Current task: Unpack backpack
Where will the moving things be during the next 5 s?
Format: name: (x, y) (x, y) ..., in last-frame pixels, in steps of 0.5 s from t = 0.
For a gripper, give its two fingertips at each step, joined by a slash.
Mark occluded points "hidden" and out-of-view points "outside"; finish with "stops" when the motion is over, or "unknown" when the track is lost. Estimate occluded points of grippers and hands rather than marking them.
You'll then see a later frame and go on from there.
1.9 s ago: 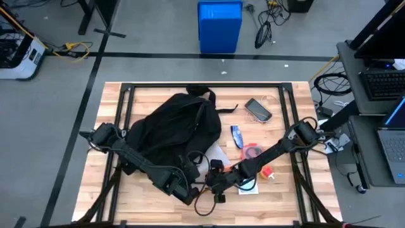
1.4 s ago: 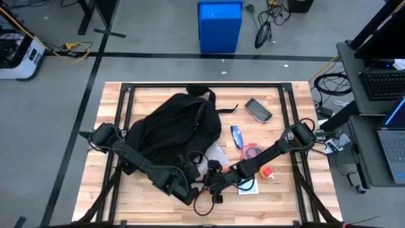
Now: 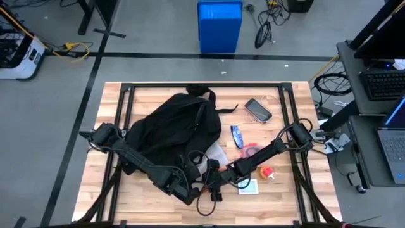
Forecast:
black pen: hidden hidden hidden hidden hidden hidden hidden hidden hidden (202, 181) (227, 182)
right gripper: (197, 177)/(198, 184) (196, 176)/(198, 183) (196, 175)/(197, 183) (195, 175)/(197, 182) (195, 175)/(196, 182) (196, 176)/(197, 182) (196, 177)/(197, 181) (196, 178)/(196, 181) (196, 178)/(197, 181) (201, 179)/(202, 182) (228, 180)/(229, 182)

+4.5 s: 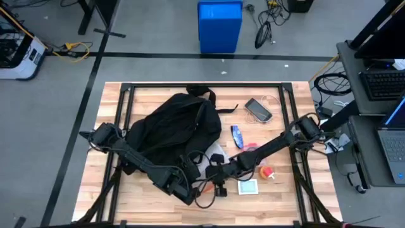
black pen: (202, 181) (227, 182) (248, 172) (249, 163) (249, 167) (248, 174) (249, 175) (250, 174) stops
left gripper: (194, 177)/(192, 179) (196, 176)/(193, 178) (196, 176)/(193, 178) (195, 176)/(193, 178) (195, 176)/(192, 178) (195, 177)/(193, 179) (197, 175)/(195, 177) (200, 172)/(198, 174) (200, 170)/(198, 172) (195, 170)/(194, 172) (192, 171)/(191, 173)
right gripper: (201, 179)/(202, 182) (228, 180)/(229, 182) (249, 171)/(249, 174) (251, 162)/(250, 164) (252, 167)/(251, 170) (251, 173)/(249, 176) (241, 176)/(239, 180) (226, 176)/(225, 182) (212, 175)/(212, 183) (199, 173)/(200, 180) (191, 172)/(192, 179)

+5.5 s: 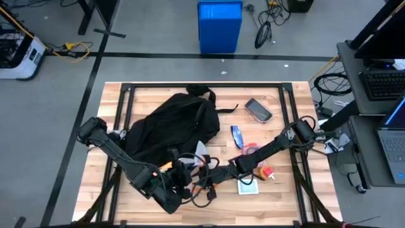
translucent pouch with orange zipper: (192, 171) (190, 170) (190, 172) (190, 171) (189, 170) (189, 169) (189, 169) (190, 169) (196, 171) (202, 173) (204, 174)
black pen: hidden hidden hidden hidden hidden hidden hidden hidden hidden (216, 185) (231, 184)
right gripper: (189, 175)/(190, 181) (190, 179)/(191, 185) (196, 180)/(198, 186) (194, 177)/(196, 183) (190, 174)/(193, 180) (189, 172)/(191, 177) (189, 172)/(190, 175) (192, 173)/(193, 175) (201, 176)/(203, 179) (217, 183)/(218, 185) (231, 181)/(231, 184)

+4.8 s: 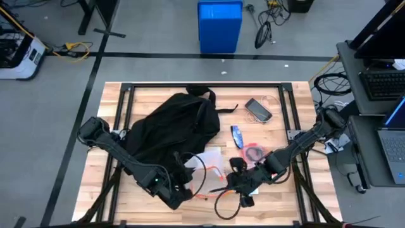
black pen: (223, 189) (240, 178) (250, 172) stops
right gripper: (225, 187)/(225, 189) (238, 176)/(237, 178) (246, 169)/(244, 172) (245, 169)/(242, 175) (253, 183)/(251, 189) (282, 208)/(281, 215) (294, 192)/(292, 199) (284, 188)/(283, 196) (283, 188)/(282, 196) (276, 188)/(276, 194) (265, 189)/(265, 193)

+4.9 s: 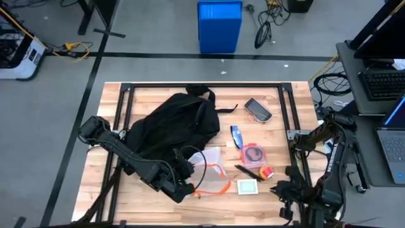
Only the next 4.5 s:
right gripper: (270, 188)/(270, 192) (258, 187)/(257, 193) (255, 183)/(254, 189) (251, 183)/(251, 190) (248, 183)/(247, 191) (247, 181)/(246, 190) (247, 178)/(247, 189) (245, 179)/(245, 191) (242, 179)/(243, 193) (242, 180)/(243, 194)

